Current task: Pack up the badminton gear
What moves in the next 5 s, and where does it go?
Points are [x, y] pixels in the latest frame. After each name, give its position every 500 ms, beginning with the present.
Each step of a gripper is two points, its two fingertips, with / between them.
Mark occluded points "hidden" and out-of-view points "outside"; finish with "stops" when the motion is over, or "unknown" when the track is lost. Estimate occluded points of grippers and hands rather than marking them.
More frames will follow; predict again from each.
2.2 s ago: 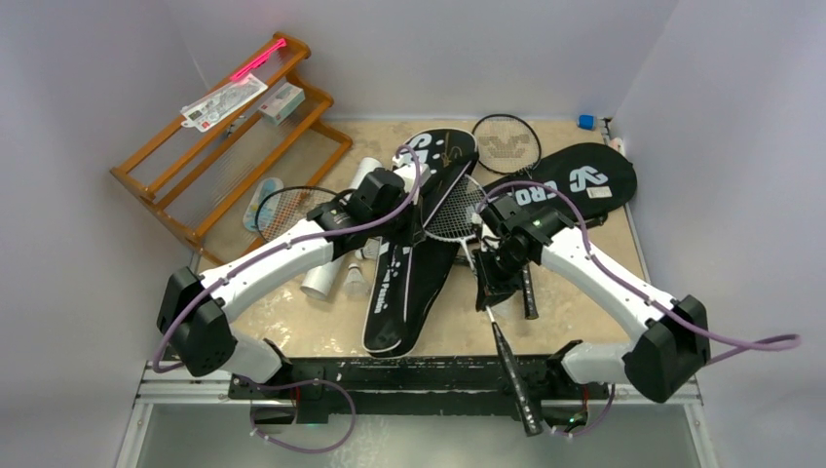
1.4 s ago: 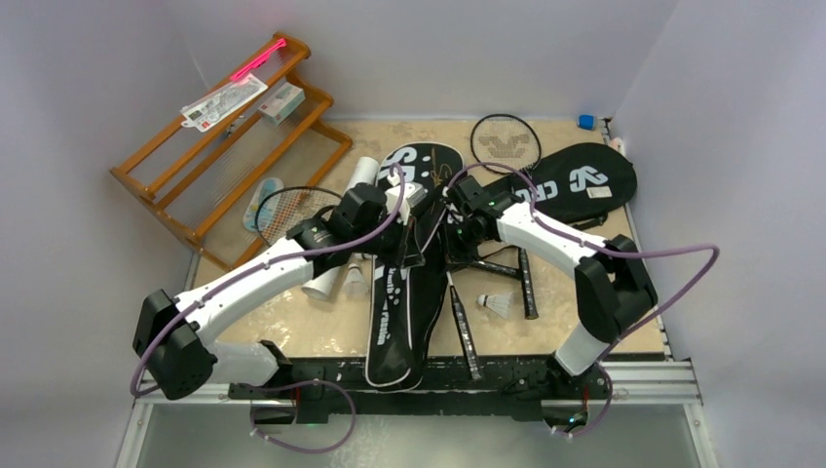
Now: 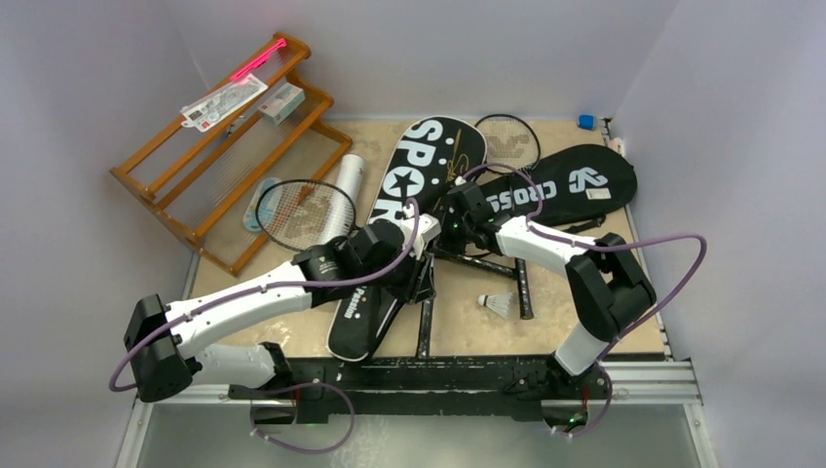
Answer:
black SPORT racket bag: [405, 233] [405, 233] [407, 239] [409, 248] [410, 254] stops
left gripper: [423, 301]/[431, 295] [414, 297]/[419, 290] [417, 291]/[422, 284] [423, 284]/[429, 277] [421, 284]/[427, 277] [418, 287]/[425, 281] stops
right gripper: [435, 251]/[443, 252] [435, 251]/[443, 252] [437, 250]/[444, 252] [439, 249]/[446, 252] [438, 250]/[445, 255] [437, 256]/[443, 261] [433, 272]/[440, 278] [432, 298]/[438, 304] [429, 315]/[434, 321] [420, 307]/[424, 315] [416, 306]/[421, 314]

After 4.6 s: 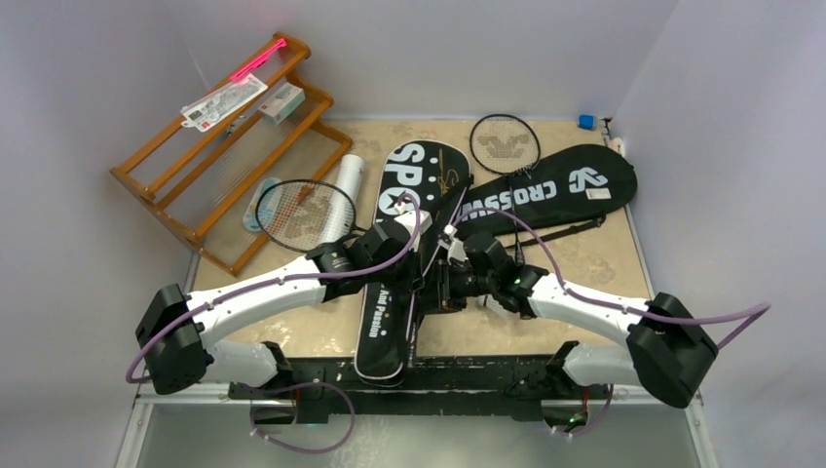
left gripper: [416, 288]/[422, 282] [416, 288]/[422, 282] [416, 288]/[422, 282] [415, 292]/[421, 286] [411, 299]/[418, 292] [408, 303]/[414, 297] [411, 303]/[417, 296] [423, 311]/[430, 304] [427, 317]/[433, 310] [426, 323]/[431, 315] [421, 313]/[426, 305]
right gripper: [417, 304]/[421, 312] [416, 307]/[421, 315] [415, 311]/[421, 319] [428, 298]/[437, 306] [456, 259]/[470, 266] [466, 225]/[478, 231] [467, 211]/[473, 216] [475, 208]/[481, 213] [478, 212]/[485, 217] [475, 216]/[481, 221] [487, 199]/[493, 204]

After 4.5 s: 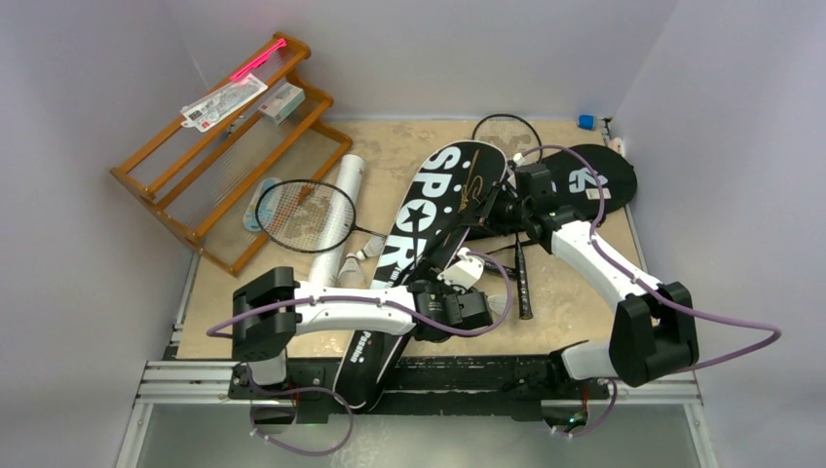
black SPORT racket bag: [421, 265] [422, 265] [424, 264] [425, 264] [425, 264] [427, 268] [433, 273] stops
left gripper: [426, 323]/[431, 315] [421, 312]/[426, 305] [416, 300]/[421, 294] [413, 294]/[418, 288] [412, 296]/[417, 290] [409, 299]/[415, 292] [433, 272]/[440, 264] [467, 231]/[474, 224] [483, 216]/[493, 204] [494, 212]/[507, 191] [472, 262]/[486, 241]
right gripper: [475, 216]/[481, 221] [488, 198]/[494, 203] [502, 180]/[507, 186] [507, 166]/[512, 171] [498, 158]/[504, 163] [503, 154]/[509, 159] [510, 156]/[515, 161] stops

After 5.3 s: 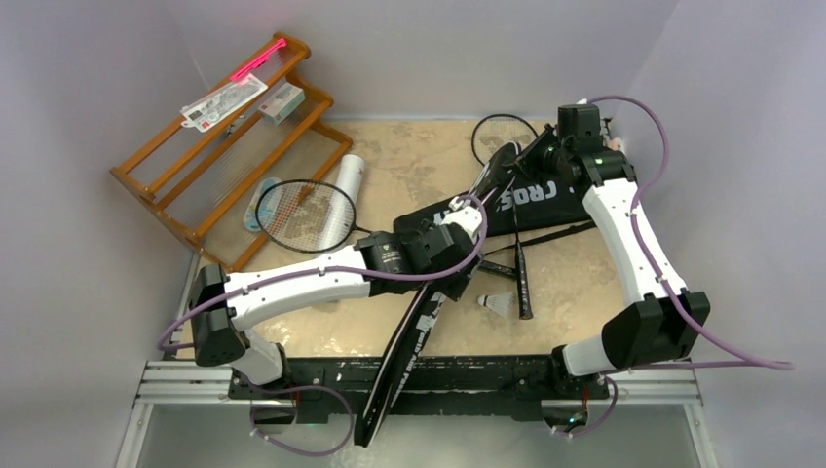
black SPORT racket bag: [434, 279] [425, 283] [416, 287] stops
left gripper: [458, 292]/[471, 274] [442, 288]/[451, 275] [426, 283]/[431, 277] [424, 286]/[429, 280] stops
right gripper: [514, 162]/[519, 167] [507, 171]/[514, 186] [500, 180]/[509, 205] [475, 188]/[485, 214] [469, 187]/[480, 212] [466, 185]/[478, 208] [468, 179]/[479, 196] [474, 172]/[482, 183] [474, 166]/[482, 174] [471, 161]/[479, 169] [471, 160]/[479, 168]

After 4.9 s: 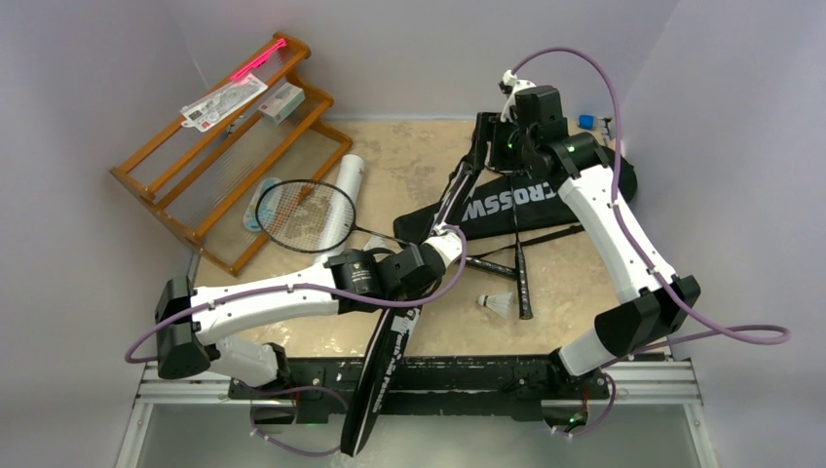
right gripper: [470, 159]/[478, 167] [478, 167]/[486, 174] [481, 173]/[489, 180] [476, 176]/[485, 183] [472, 178]/[481, 186] [472, 175]/[481, 183] [472, 174]/[481, 182] [476, 177]/[485, 185] [485, 183]/[493, 190] [494, 193]/[501, 201] [499, 200]/[507, 209]

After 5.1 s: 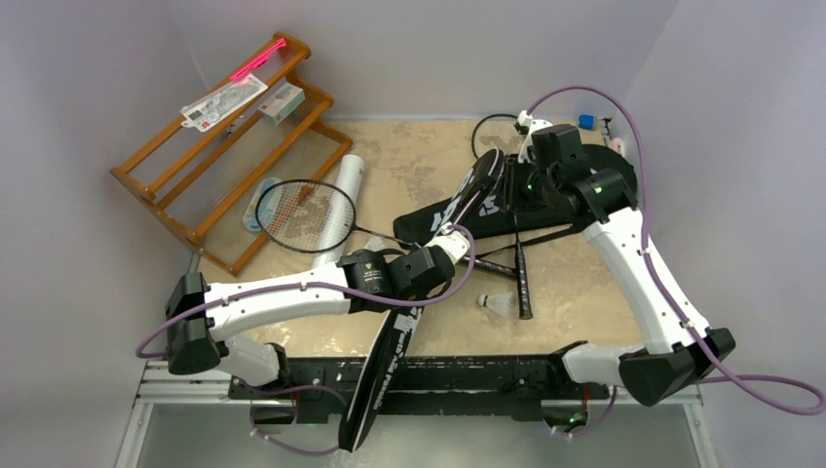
right gripper: [498, 200]/[506, 209] [486, 192]/[495, 200] [492, 190]/[501, 198] [498, 186]/[512, 200] [493, 184]/[509, 197] [490, 182]/[502, 192] [489, 182]/[498, 191] [484, 183]/[492, 190] stops

